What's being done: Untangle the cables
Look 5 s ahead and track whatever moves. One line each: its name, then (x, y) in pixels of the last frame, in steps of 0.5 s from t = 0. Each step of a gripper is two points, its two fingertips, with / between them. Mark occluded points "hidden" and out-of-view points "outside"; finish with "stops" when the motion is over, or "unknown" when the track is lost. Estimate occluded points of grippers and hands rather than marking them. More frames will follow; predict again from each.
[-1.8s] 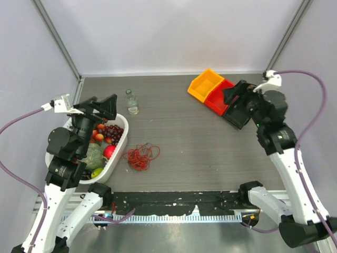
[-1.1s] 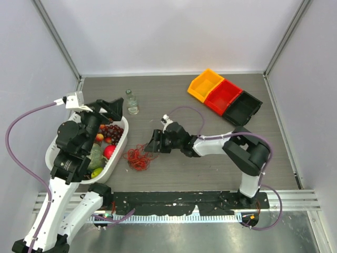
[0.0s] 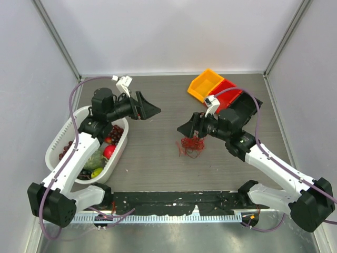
thick red cable: (191, 144) (186, 145) (183, 143) (182, 126) (182, 110) (158, 101) (162, 122) (165, 134) (162, 138) (160, 137) (159, 134)
thin dark cables: (193, 148) (192, 148) (192, 147) (194, 146) (195, 146) (199, 147) stops
robot's left gripper: (150, 108)/(160, 109) (165, 123)/(173, 122) (181, 138)/(188, 138) (184, 138)/(184, 138) (171, 99)/(171, 99) (135, 60)/(135, 60) (168, 106)/(168, 106) (162, 121)/(162, 121) (171, 136)/(171, 136) (165, 130)/(177, 131) (123, 105)/(140, 108)
robot's right gripper: (179, 128)/(189, 126) (192, 133)/(203, 132) (191, 140)/(200, 139) (189, 143)/(197, 143) (198, 140)/(202, 142) (201, 140)/(208, 142) (208, 135)/(218, 136) (201, 128)/(211, 129) (187, 121)/(196, 122) (185, 121)/(195, 122) (162, 121)/(174, 117)

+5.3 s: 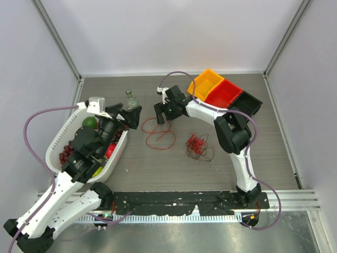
thick red cable: (159, 134) (156, 138) (153, 142) (154, 145) (160, 148) (160, 148) (161, 149) (162, 150) (162, 154) (163, 157) (164, 160)
robot's left gripper: (123, 103)/(141, 106) (127, 105)/(144, 107) (126, 106)/(144, 107) (127, 106)/(144, 107) (127, 107)/(144, 107) (127, 107)/(145, 108) (140, 135)/(143, 134) (144, 169)/(144, 169) (152, 163)/(152, 163) (156, 160)/(156, 160) (156, 160)/(156, 160)
robot's right gripper: (159, 123)/(170, 117) (154, 128)/(164, 122) (154, 140)/(164, 131) (170, 136)/(170, 136) (171, 149)/(180, 144) (164, 135)/(175, 129) (160, 139)/(170, 133) (160, 138)/(169, 134) (159, 148)/(167, 142) (158, 160)/(167, 150) (161, 163)/(170, 155)

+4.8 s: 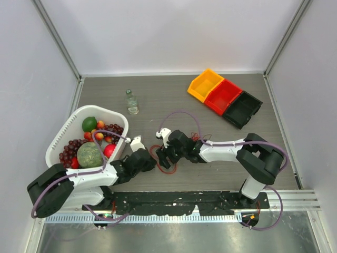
thick red cable: (164, 159) (164, 160) (164, 161) (179, 135) (216, 105) (222, 99) stops
robot's left gripper: (155, 160)/(155, 160) (157, 160)/(158, 160) (157, 159)/(157, 159) (134, 116)/(147, 114) (148, 98)/(163, 97) (144, 103)/(158, 102) stops
robot's right gripper: (161, 164)/(170, 154) (163, 160)/(169, 155) (168, 156)/(169, 156) (186, 133)/(186, 133) (228, 89)/(228, 89) (233, 96)/(233, 96) (227, 93)/(227, 93) (224, 93)/(224, 93) (225, 99)/(225, 99) (221, 97)/(228, 101) (215, 90)/(226, 94)

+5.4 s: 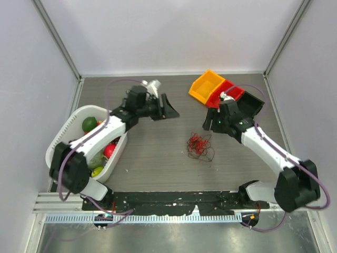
long kinked red cable: (198, 144) (198, 144) (198, 145) (197, 145) (192, 135) (180, 136) (171, 137) (169, 137) (172, 128) (175, 125) (174, 132)
thin dark cables: (200, 148) (200, 148) (200, 148) (200, 148) (194, 139) (184, 143) (176, 148) (172, 150) (172, 150) (173, 153) (172, 155)
thin red wire: (198, 148) (198, 148) (198, 148) (198, 147) (193, 137) (181, 142) (172, 146) (170, 146) (174, 144) (177, 145) (173, 149)
robot's left gripper: (172, 116)/(179, 115) (192, 133)/(198, 135) (194, 135)/(199, 137) (196, 138)/(197, 138) (193, 127)/(193, 127) (170, 110)/(170, 110) (173, 114)/(173, 114) (171, 115)/(171, 115) (160, 94)/(160, 94) (166, 89)/(166, 89) (172, 102)/(172, 102)
robot's right gripper: (204, 126)/(215, 128) (205, 140)/(215, 142) (203, 146)/(210, 148) (200, 145)/(207, 148) (200, 145)/(204, 146) (196, 143)/(206, 145) (181, 123)/(191, 120) (169, 127)/(179, 125) (180, 139)/(191, 140) (195, 130)/(208, 130) (188, 121)/(200, 114)

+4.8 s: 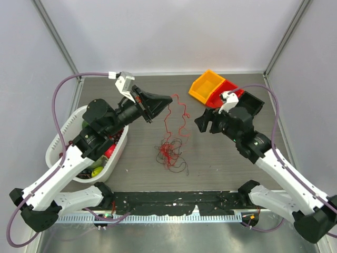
long kinked red cable: (174, 132) (173, 133) (173, 135) (174, 136) (172, 135) (175, 133) (192, 117) (194, 113) (193, 112) (196, 101) (213, 73)
thin dark cables: (172, 155) (172, 155) (172, 154) (172, 154) (172, 154) (173, 154) (179, 148) (184, 144) (182, 145) (183, 144) (188, 141)
thin red wire: (173, 149) (173, 149) (173, 149) (173, 149) (173, 149) (175, 147) (189, 137) (191, 134) (190, 132) (192, 130) (198, 130)
robot's left gripper: (171, 98)/(171, 98) (175, 105)/(175, 105) (176, 107)/(176, 107) (176, 107)/(176, 107) (172, 102)/(172, 102) (172, 102)/(175, 103) (161, 101)/(173, 108) (180, 112)/(185, 115) (184, 115)/(184, 115) (186, 118)/(186, 118) (185, 123)/(185, 123)
robot's right gripper: (195, 120)/(209, 118) (183, 113)/(194, 104) (186, 117)/(198, 108) (180, 119)/(189, 110) (164, 118)/(175, 113) (168, 111)/(168, 111) (190, 90)/(190, 90) (188, 86)/(188, 86) (188, 84)/(188, 84) (190, 68)/(190, 68) (216, 28)/(216, 28)

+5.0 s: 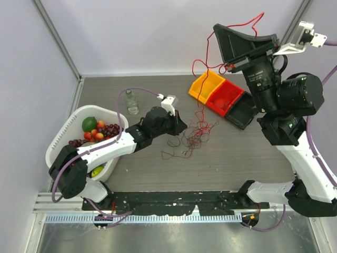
long kinked red cable: (213, 71) (209, 84) (209, 78) (209, 82) (207, 87) (203, 81) (210, 58) (228, 80) (224, 70) (244, 71) (243, 72)
thin dark cables: (188, 141) (185, 140) (184, 140) (187, 142) (188, 144) (185, 146) (183, 144) (181, 147) stops
thin red wire: (199, 131) (191, 121) (187, 124) (189, 134) (192, 145) (195, 154) (184, 156) (187, 159) stops
robot's left gripper: (186, 125)/(186, 125) (181, 102)/(181, 102) (170, 120)/(170, 120) (165, 141)/(165, 141) (165, 124)/(178, 129) (191, 118)/(201, 124) (175, 138)/(178, 138) (170, 140)/(178, 141) (165, 134)/(178, 140) (165, 141)/(178, 147) (166, 137)/(179, 144)
robot's right gripper: (215, 25)/(215, 25) (212, 44)/(213, 44) (210, 22)/(210, 22) (217, 9)/(217, 9) (204, 40)/(204, 40) (194, 40)/(195, 40) (214, 5)/(214, 4) (217, 27)/(217, 27) (233, 40)/(233, 40) (251, 32)/(251, 33) (247, 32)/(247, 32)

